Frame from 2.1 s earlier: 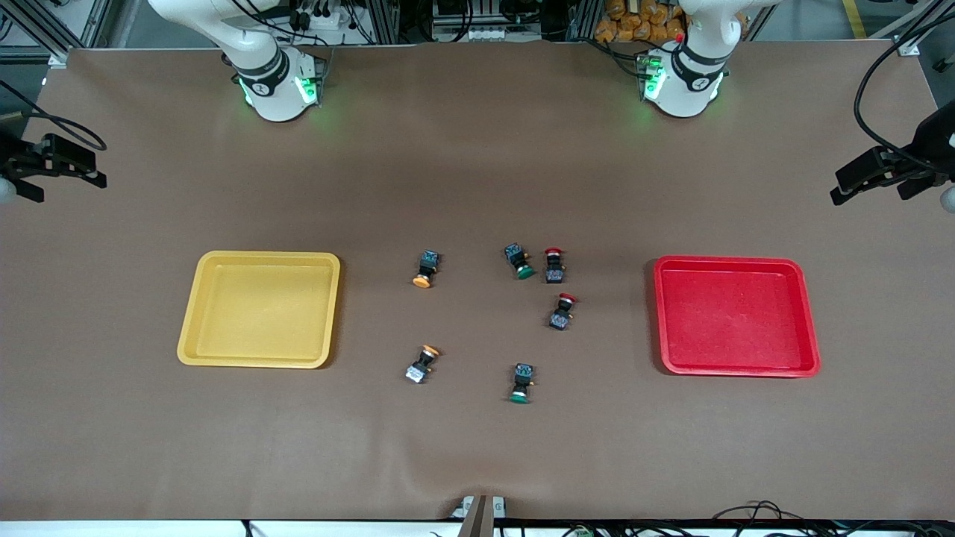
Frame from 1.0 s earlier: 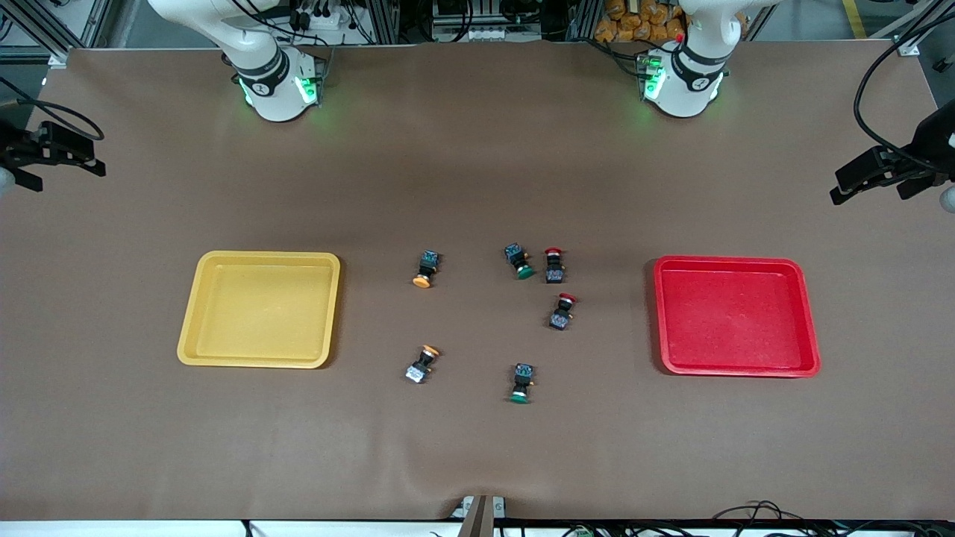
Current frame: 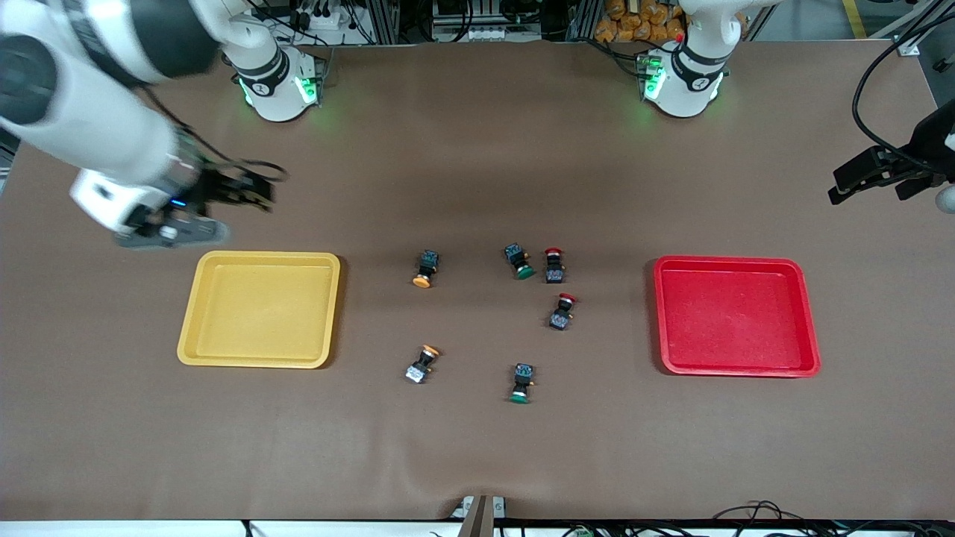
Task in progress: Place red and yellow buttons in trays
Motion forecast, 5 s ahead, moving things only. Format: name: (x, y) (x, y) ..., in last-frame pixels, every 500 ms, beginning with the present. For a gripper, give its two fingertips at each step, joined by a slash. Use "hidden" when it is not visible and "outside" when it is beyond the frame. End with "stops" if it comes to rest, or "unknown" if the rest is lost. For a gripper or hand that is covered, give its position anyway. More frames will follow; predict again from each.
yellow push button with blue-black body: (427, 268) (427, 268) (427, 268) (427, 268) (427, 268) hidden (345, 225) (302, 237) (238, 255) (183, 273) (211, 286)
robot's left gripper: (833, 201)/(894, 197) (769, 216)/(828, 217) (714, 256)/(766, 259) (641, 290)/(687, 297) (585, 306)/(628, 314) (563, 313)/(603, 321) (546, 313)/(585, 322) (544, 312)/(581, 323) (551, 318)/(573, 324) (576, 318)/(594, 323) (649, 301)/(670, 303)
robot's right gripper: (215, 213)/(271, 208) (333, 240)/(383, 239) (369, 275)/(413, 276) (403, 283)/(441, 283) (403, 280)/(438, 281) (417, 274)/(431, 276) (377, 257)/(392, 259) (245, 214)/(264, 217) (140, 245)/(158, 246) (179, 284)/(194, 285) (204, 298)/(218, 298)

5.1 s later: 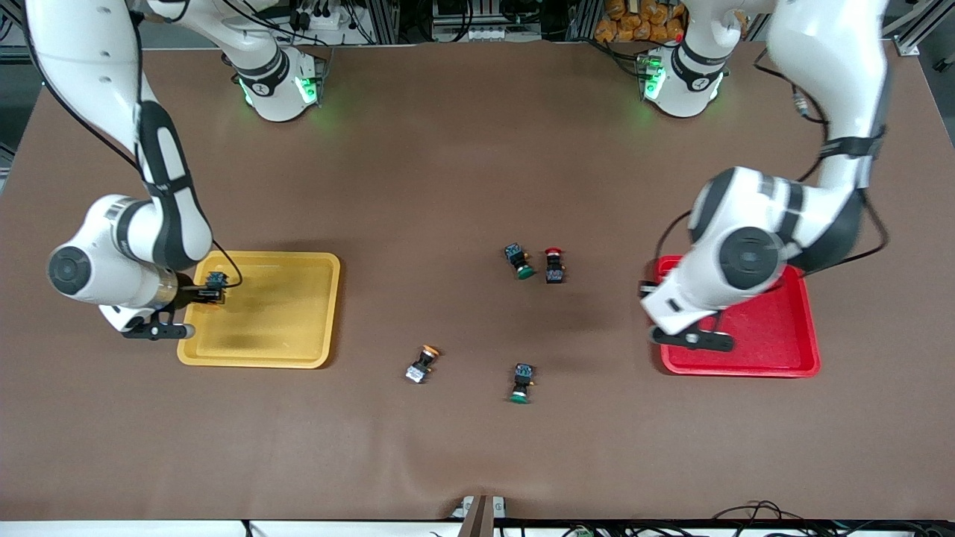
yellow push button with grey-black body: (422, 364) (422, 364) (422, 364) (422, 364) (422, 364) (422, 364) (393, 345) (364, 327) (276, 278) (169, 219) (219, 253)
robot's left gripper: (658, 302)/(679, 304) (744, 309)/(764, 311) (738, 317)/(756, 320) (742, 324)/(761, 327) (723, 317)/(761, 322) (652, 299)/(691, 299) (569, 280)/(606, 275) (539, 280)/(574, 276) (529, 278)/(564, 279) (536, 278)/(570, 280) (541, 277)/(558, 278)
robot's right gripper: (207, 299)/(220, 299) (212, 303)/(233, 303) (191, 303)/(232, 300) (304, 312)/(345, 327) (401, 346)/(431, 369) (408, 355)/(435, 377) (411, 370)/(424, 381) (371, 343)/(386, 354) (235, 241)/(257, 250) (159, 223)/(181, 228) (217, 258)/(235, 262)

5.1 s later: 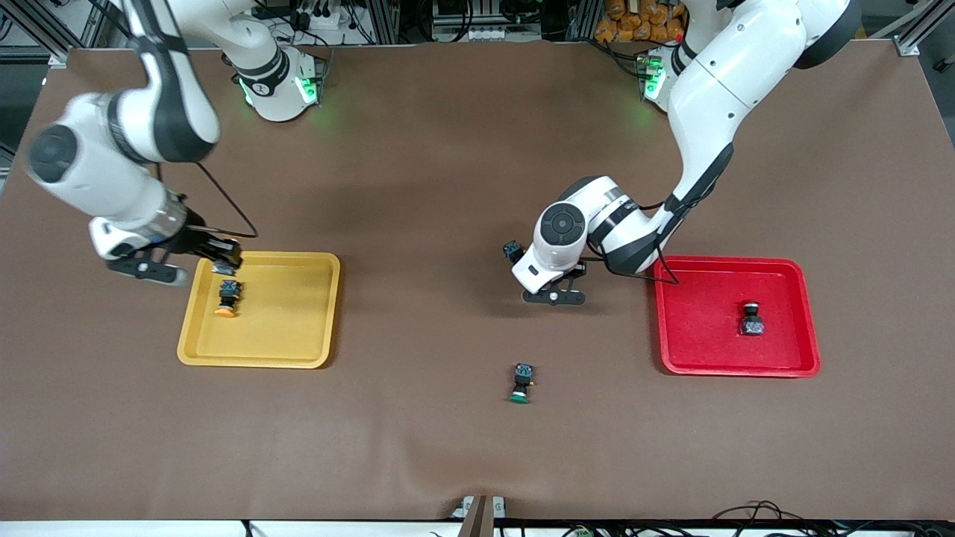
yellow push button with grey-black body: (225, 257) (265, 279) (285, 286) stops
red push button: hidden hidden (659, 284) (699, 300) (701, 307) stops
robot's left gripper: (541, 276)/(558, 277) (567, 283)/(585, 284) (661, 298)/(680, 302) (688, 312)/(706, 318) (688, 318)/(706, 323) (687, 318)/(713, 325) (711, 309)/(757, 320) (753, 264)/(811, 275) (774, 235)/(842, 243) (770, 228)/(836, 237) (778, 223)/(845, 228)
robot's right gripper: (223, 261)/(240, 264) (254, 285)/(271, 288) (272, 293)/(291, 297) (230, 274)/(269, 280) (113, 222)/(161, 223) (75, 213)/(129, 213) (74, 216)/(130, 214) (72, 216)/(131, 211) (45, 202)/(105, 194) (40, 197)/(102, 189) (27, 193)/(89, 186)

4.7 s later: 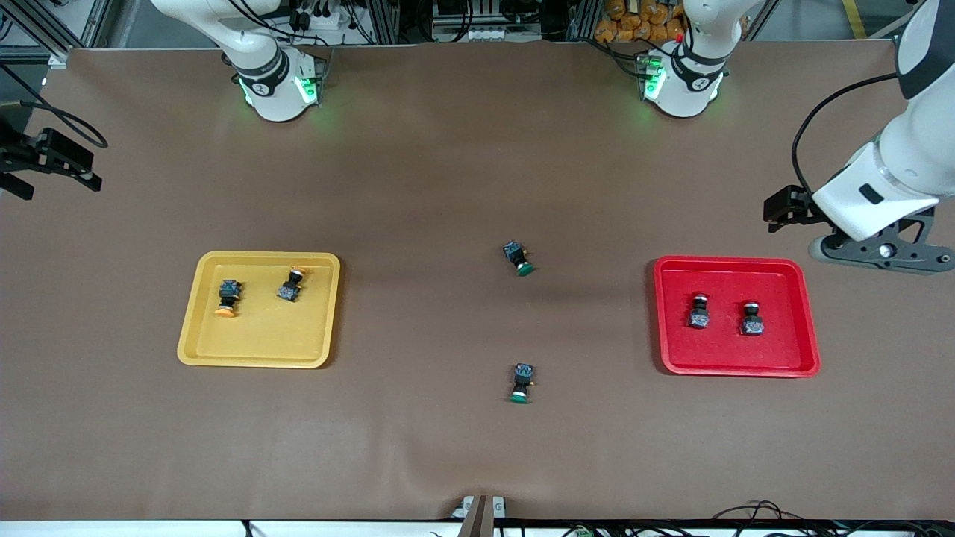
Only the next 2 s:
robot's left gripper: (773, 228)/(840, 236) (785, 218)/(851, 223) (805, 197)/(871, 201) (807, 185)/(874, 187) (804, 189)/(869, 191)
robot's right gripper: (35, 195)/(98, 187) (21, 194)/(83, 189) (19, 194)/(80, 190) stops

